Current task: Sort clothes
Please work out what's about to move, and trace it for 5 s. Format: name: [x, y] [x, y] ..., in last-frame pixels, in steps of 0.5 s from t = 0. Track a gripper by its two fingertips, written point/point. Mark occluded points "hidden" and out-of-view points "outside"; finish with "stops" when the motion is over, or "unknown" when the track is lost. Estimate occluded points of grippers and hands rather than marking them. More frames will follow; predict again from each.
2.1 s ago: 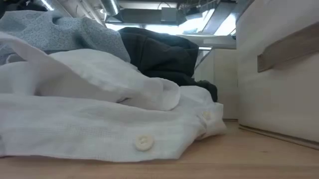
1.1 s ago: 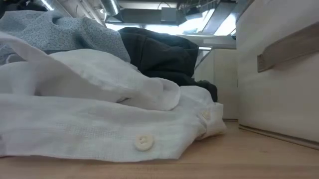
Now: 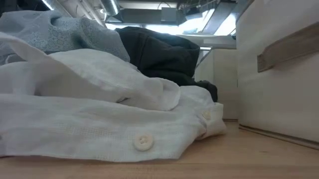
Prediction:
black garment: [160, 62] [160, 62] [160, 62] [160, 62] [160, 62] [160, 62] [160, 63] [160, 65] [160, 60] [157, 51] [155, 42]
robot's left gripper: [81, 31]/[81, 31] [82, 5]/[82, 5] [115, 1]/[115, 1] outside [128, 10]/outside [119, 42]/[115, 31] [112, 46]/[103, 30] [118, 69]/[110, 69] [131, 73]/[130, 74] [141, 37]/[141, 37] [145, 12]/[145, 12]
robot's right gripper: [263, 15]/[250, 32] [262, 15]/[250, 31] [259, 18]/[249, 33] [259, 17]/[249, 33] [263, 14]/[250, 32] [263, 15]/[250, 32] [262, 16]/[250, 32] [262, 17]/[250, 33] [262, 17]/[250, 33] [262, 15]/[250, 31] outside/[250, 19]

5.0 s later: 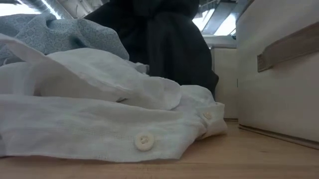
black garment: [155, 42] [155, 39] [156, 35] [156, 35] [154, 32] [164, 32] [161, 32] [161, 31] [173, 26] [199, 17] [222, 16]
robot's left gripper: [145, 12]/[145, 12] outside outside outside outside outside outside outside outside outside [133, 24]/[135, 22]
robot's right gripper: outside/[250, 19] [248, 6]/[248, 20] [219, 1]/[220, 12] [181, 11]/[186, 19] [171, 10]/[182, 13] outside outside outside outside outside outside

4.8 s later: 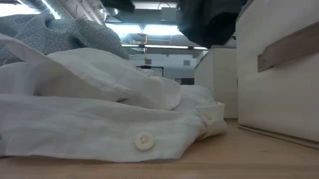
black garment: [214, 11] [232, 24] [237, 34] hidden hidden hidden hidden hidden hidden hidden hidden
robot's left gripper: [133, 13]/[134, 10] [134, 35]/[136, 33] [135, 37]/[138, 34] [135, 37]/[137, 35] [135, 38]/[137, 36] [135, 38]/[137, 36] [135, 38]/[137, 36] [135, 38]/[137, 35] [135, 38]/[137, 35] [136, 46]/[139, 45] [143, 64]/[146, 67]
robot's right gripper: outside [237, 8]/[239, 7] [239, 39]/[241, 38] [239, 61]/[240, 60] [238, 76]/[239, 76] [236, 87]/[237, 86] [236, 86]/[237, 86] [235, 84]/[239, 81] [239, 59]/[245, 58] [229, 29]/[234, 34] [224, 27]/[229, 33]

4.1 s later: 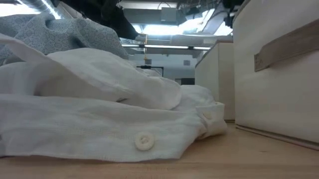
dark green garment: hidden hidden hidden hidden hidden [149, 84] [152, 78] [157, 69] [162, 61] stops
robot's left gripper: [135, 38]/[137, 35] [137, 52]/[140, 52] [146, 67]/[148, 70] [147, 79]/[149, 84] [145, 91]/[146, 95] [152, 86]/[152, 86] [154, 47]/[154, 47] [151, 31]/[151, 31] [152, 31]/[152, 31] [157, 26]/[157, 26] [158, 24]/[158, 24]
robot's right gripper: [238, 52]/[244, 51] [226, 27]/[231, 32] [224, 27]/[229, 33] [225, 27]/[229, 33] [225, 27]/[229, 33] [225, 27]/[229, 33] [212, 25]/[213, 33] [183, 19]/[182, 27] [156, 29]/[161, 34] [147, 40]/[153, 42] [150, 42]/[150, 42]

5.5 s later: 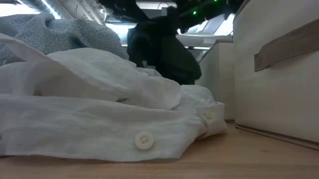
dark green garment: [161, 53] [181, 46] [201, 40] [220, 33] [229, 41] [230, 54] hidden hidden hidden hidden hidden
robot's left gripper: [146, 22]/[148, 21] [132, 36]/[134, 35] [133, 39]/[135, 38] [133, 39]/[135, 38] [134, 36]/[137, 35] stops
robot's right gripper: [155, 32]/[155, 32] outside outside outside outside [241, 19]/[242, 19] [246, 60]/[246, 60] [249, 80]/[250, 80] [248, 85]/[249, 85] [242, 70]/[249, 71] [250, 48]/[256, 51]

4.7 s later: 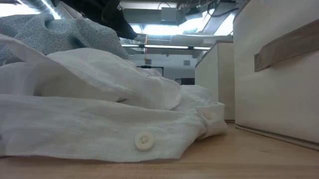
teal garment: hidden hidden hidden hidden hidden hidden hidden hidden [154, 66] [154, 64] [152, 59]
robot's left gripper: [134, 37]/[137, 36] [134, 37]/[137, 36] [132, 62]/[136, 62] [128, 85]/[133, 85] [133, 105]/[138, 106] [132, 115]/[133, 116] [140, 88]/[140, 88] [145, 46]/[145, 46] [147, 40]/[147, 40] [148, 37]/[148, 36] [154, 23]/[154, 22]
robot's right gripper: [245, 56]/[252, 58] [255, 46]/[261, 50] [251, 32]/[255, 38] [248, 30]/[252, 37] [248, 31]/[252, 37] [248, 31]/[252, 37] [246, 29]/[249, 35] [224, 9]/[224, 19] [186, 13]/[185, 20] [158, 30]/[158, 35] [141, 39]/[143, 42]

